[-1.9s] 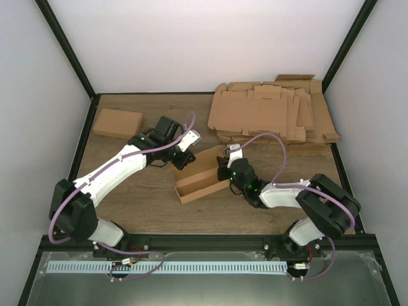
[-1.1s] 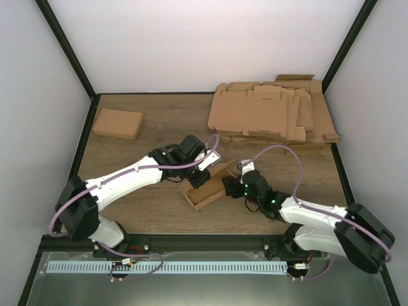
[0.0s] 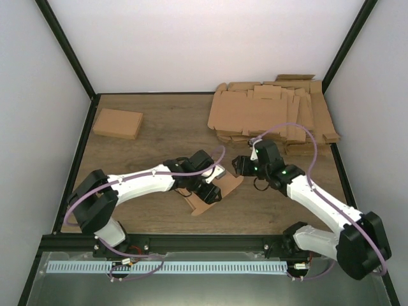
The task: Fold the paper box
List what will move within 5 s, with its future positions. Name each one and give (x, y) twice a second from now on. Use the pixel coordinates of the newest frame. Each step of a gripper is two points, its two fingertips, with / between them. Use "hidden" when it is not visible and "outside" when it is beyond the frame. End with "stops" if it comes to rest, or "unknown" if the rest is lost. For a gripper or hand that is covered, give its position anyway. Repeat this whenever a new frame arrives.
robot's left gripper: (211, 191)/(220, 200) (192, 182)/(208, 187) (183, 197)/(193, 193) (188, 196)/(193, 193) (186, 196)/(190, 194) (185, 193)/(187, 192) (185, 195)/(188, 193) (178, 193)/(187, 189) (185, 195)/(188, 194) (187, 194)/(187, 194) (182, 184)/(184, 183)
robot's right gripper: (233, 162)/(246, 163) (222, 168)/(230, 167) (222, 172)/(231, 171) (225, 175)/(230, 174) (227, 178)/(229, 178) (226, 179)/(229, 179) (226, 178)/(230, 178) (228, 180)/(238, 180) (229, 184)/(234, 184) (230, 182)/(233, 182) (228, 188)/(232, 188)

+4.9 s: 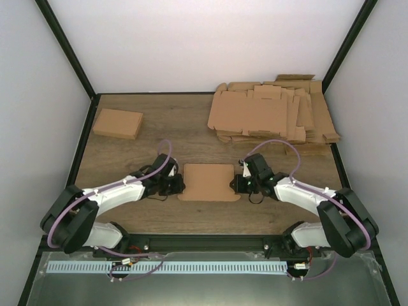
brown cardboard box: (209, 182) (203, 184) (204, 184) (204, 184) (205, 182) (207, 180) (208, 178) (208, 178) (208, 178) (205, 173) (204, 168)
robot's left gripper: (184, 187)/(185, 186) (168, 175)/(181, 173) (165, 183)/(181, 182) (170, 190)/(184, 188) (171, 188)/(185, 186) (171, 177)/(185, 175) (176, 180)/(185, 178) (178, 181)/(186, 179) (178, 183)/(186, 181) (179, 183)/(186, 182) (180, 188)/(186, 186)
robot's right gripper: (229, 185)/(233, 185) (220, 193)/(231, 192) (218, 169)/(232, 168) (213, 167)/(223, 166) (213, 168)/(218, 167) (222, 162)/(224, 163) (223, 161)/(226, 162) (222, 164)/(225, 164) (221, 166)/(223, 166) (220, 163)/(221, 163) (220, 162)/(220, 162)

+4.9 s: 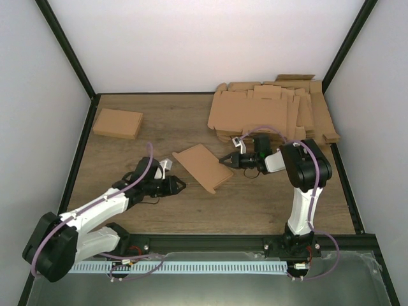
brown cardboard box: (204, 168) (204, 167) (209, 158) (211, 150) (205, 149) (201, 150) (200, 151) (200, 152) (195, 153) (191, 153) (190, 154)
robot's left gripper: (179, 187)/(186, 186) (184, 194)/(185, 194) (195, 174)/(195, 174) (205, 168)/(205, 168) (208, 178)/(208, 178) (205, 177)/(205, 177) (196, 179)/(196, 179) (189, 178)/(189, 178) (181, 177)/(181, 177) (191, 172)/(191, 172) (194, 173)/(194, 173)
robot's right gripper: (220, 162)/(220, 162) (220, 162)/(220, 162) (220, 162)/(220, 162) (216, 163)/(218, 162) (210, 166)/(213, 165) (207, 166)/(210, 164) (207, 162)/(211, 160) (207, 162)/(211, 160) (207, 160)/(211, 159) (199, 155)/(203, 153) (201, 156)/(206, 154)

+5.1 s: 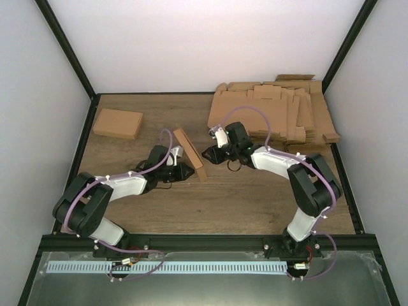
brown cardboard box: (191, 154) (191, 153) (191, 151) (191, 147) (193, 157) (194, 167) (195, 177) stops
robot's left gripper: (193, 171)/(194, 171) (192, 168)/(193, 168) (192, 166)/(193, 166) (181, 151)/(183, 151) (157, 136)/(166, 137) (166, 147)/(177, 154) (171, 156)/(174, 161) (172, 152)/(175, 158) (173, 152)/(175, 155) (173, 153)/(176, 158) (173, 154)/(179, 162)
robot's right gripper: (202, 155)/(207, 152) (195, 155)/(207, 147) (196, 162)/(206, 157) (199, 158)/(206, 154) (205, 169)/(210, 164) (209, 184)/(214, 180) (208, 186)/(213, 181) stops

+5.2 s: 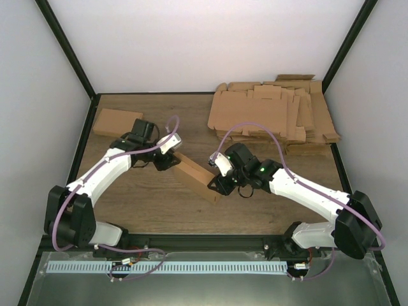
brown cardboard box: (195, 177) (195, 178) (196, 179) (196, 180) (198, 179) (200, 179) (201, 180) (203, 180) stops
robot's left gripper: (175, 155)/(179, 162) (175, 157)/(176, 159) (176, 158)/(176, 158) (177, 158)/(177, 159) (177, 162)/(177, 162) (179, 164)/(179, 164) stops
robot's right gripper: (208, 187)/(213, 182) (209, 188)/(213, 184) (209, 188)/(214, 183) (210, 187)/(215, 182) (210, 181)/(219, 174) (217, 175)/(229, 169) (227, 185)/(236, 181) (229, 188)/(236, 186) (227, 186)/(232, 185) (230, 184)/(230, 184) (231, 183)/(231, 183)

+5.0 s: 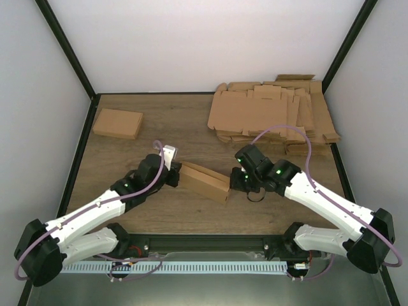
brown cardboard box: (204, 182) (205, 182) (203, 179) (201, 174) stops
robot's left gripper: (181, 165)/(181, 165) (182, 166)/(182, 166) (177, 165)/(177, 165) (175, 165)/(175, 165) (175, 164)/(175, 164) (175, 165)/(175, 165) (175, 165)/(175, 165) (175, 166)/(175, 166) (171, 169)/(181, 169) (161, 163)/(181, 157) (165, 169)/(172, 162)
robot's right gripper: (231, 183)/(231, 183) (232, 182)/(232, 182) (230, 172)/(230, 172) (226, 165)/(227, 165) (226, 163)/(226, 163) stops

